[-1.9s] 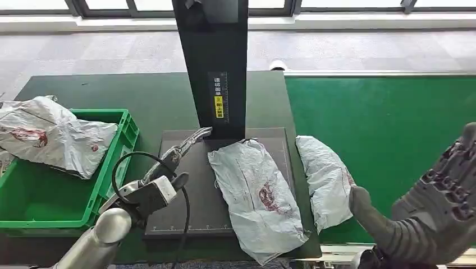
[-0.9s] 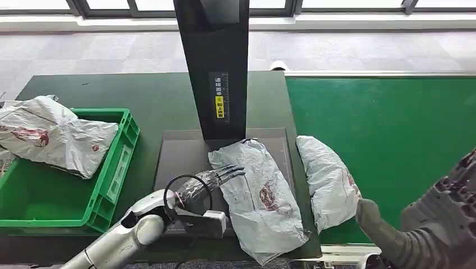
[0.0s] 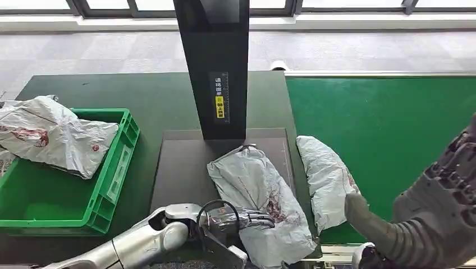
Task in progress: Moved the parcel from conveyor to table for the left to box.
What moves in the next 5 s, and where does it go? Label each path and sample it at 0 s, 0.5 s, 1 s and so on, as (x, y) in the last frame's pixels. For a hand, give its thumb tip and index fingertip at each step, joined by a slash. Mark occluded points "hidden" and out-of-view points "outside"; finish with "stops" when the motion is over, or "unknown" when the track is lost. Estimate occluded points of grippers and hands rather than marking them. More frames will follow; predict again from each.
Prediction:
white plastic parcel with red print: (261, 207) (260, 215) (240, 185) (221, 155) (141, 112) (65, 95) (48, 108) (64, 132) (79, 150) (79, 155) (77, 158)
left robot hand: (249, 247)/(274, 224) (254, 250)/(266, 238) (239, 210)/(240, 194) (224, 170)/(213, 151) (147, 124)/(129, 108) (66, 103)/(41, 89) (47, 108)/(19, 101) (52, 121)/(17, 82) (62, 103)/(9, 71) (71, 123)/(47, 83) (80, 154)/(96, 100)
right robot hand: (351, 195)/(475, 114) (350, 198)/(475, 114) (360, 194)/(475, 130) (371, 190)/(475, 146) (358, 196)/(475, 127) (345, 198)/(457, 120) (342, 197)/(451, 121) (341, 196)/(451, 123) (344, 195)/(457, 126) (352, 191)/(443, 130) (361, 186)/(422, 134)

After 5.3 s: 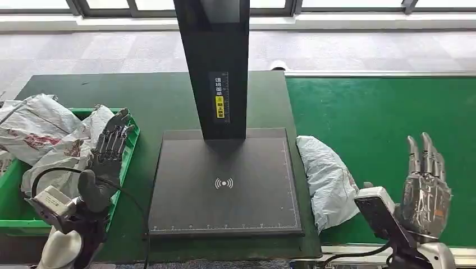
plump white plastic parcel: (329, 183) (329, 183) (329, 183) (328, 183) (328, 183) (327, 180) (325, 177) (324, 172) (325, 170) (315, 159) (286, 150)
left robot hand: (86, 172)/(125, 110) (91, 170)/(132, 107) (98, 167)/(139, 106) (104, 164)/(144, 104) (110, 161)/(150, 103) (112, 166)/(151, 107) (113, 173)/(150, 112) (114, 178)/(150, 115) (110, 177)/(147, 114) (110, 170)/(147, 108) (116, 161)/(156, 103)
right robot hand: (367, 184)/(410, 137) (361, 183)/(393, 140) (353, 195)/(374, 155) (349, 202)/(362, 161) (344, 208)/(350, 167) (335, 203)/(339, 165) (325, 195)/(328, 161) (324, 180)/(328, 148) (340, 169)/(343, 143) (342, 149)/(345, 130) (303, 131)/(303, 112)

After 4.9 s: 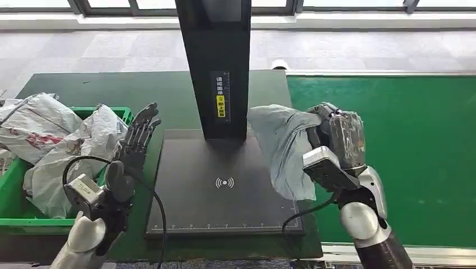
plump white plastic parcel: (290, 149) (271, 153) (233, 162) (212, 168) (212, 172) (225, 180) (235, 181) stops
left robot hand: (116, 162)/(155, 103) (118, 158)/(158, 102) (120, 156)/(161, 100) (121, 156)/(163, 100) (120, 156)/(163, 100) (138, 161)/(171, 111) (133, 157)/(155, 111) (154, 175)/(177, 126) (193, 197)/(220, 146) (223, 206)/(256, 163) (238, 208)/(268, 169)
right robot hand: (311, 129)/(310, 111) (273, 137)/(272, 115) (236, 146)/(233, 124) (218, 150)/(212, 128) (210, 149)/(203, 127) (252, 160)/(269, 108) (275, 173)/(302, 126) (318, 187)/(335, 126) (347, 221)/(422, 134) (352, 217)/(473, 154) (347, 208)/(475, 169)

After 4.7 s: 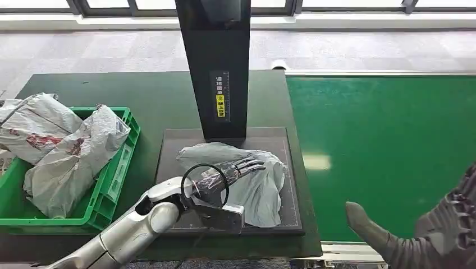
plump white plastic parcel: (237, 181) (239, 181) (236, 180) (233, 179) (230, 177) (192, 145) (154, 117) (97, 86) (27, 68) (0, 80) (17, 99)
left robot hand: (232, 208)/(266, 167) (242, 208)/(269, 170) (245, 203)/(259, 175) (247, 199)/(248, 179) (244, 191)/(237, 174) (190, 142)/(176, 127) (135, 103)/(116, 89) (62, 61)/(40, 57) outside outside outside
right robot hand: (350, 204)/(475, 163) (346, 211)/(475, 172) (350, 209)/(475, 177) (353, 207)/(475, 181) (359, 204)/(475, 185) (362, 202)/(475, 182) (356, 202)/(475, 174) (350, 209)/(475, 167) (349, 210)/(475, 159) (346, 207)/(473, 146) (342, 202)/(468, 140)

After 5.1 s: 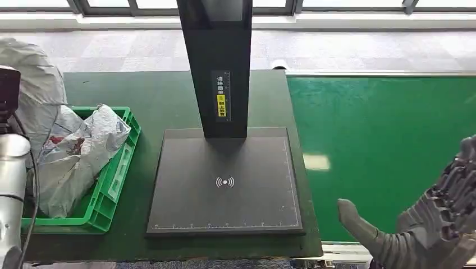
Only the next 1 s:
plump white plastic parcel: (21, 103) (76, 134) (75, 135)
left robot hand: outside (59, 123)/(20, 108) (17, 158)/(6, 115)
right robot hand: (341, 201)/(466, 140) (344, 213)/(456, 160) (375, 199)/(470, 175)

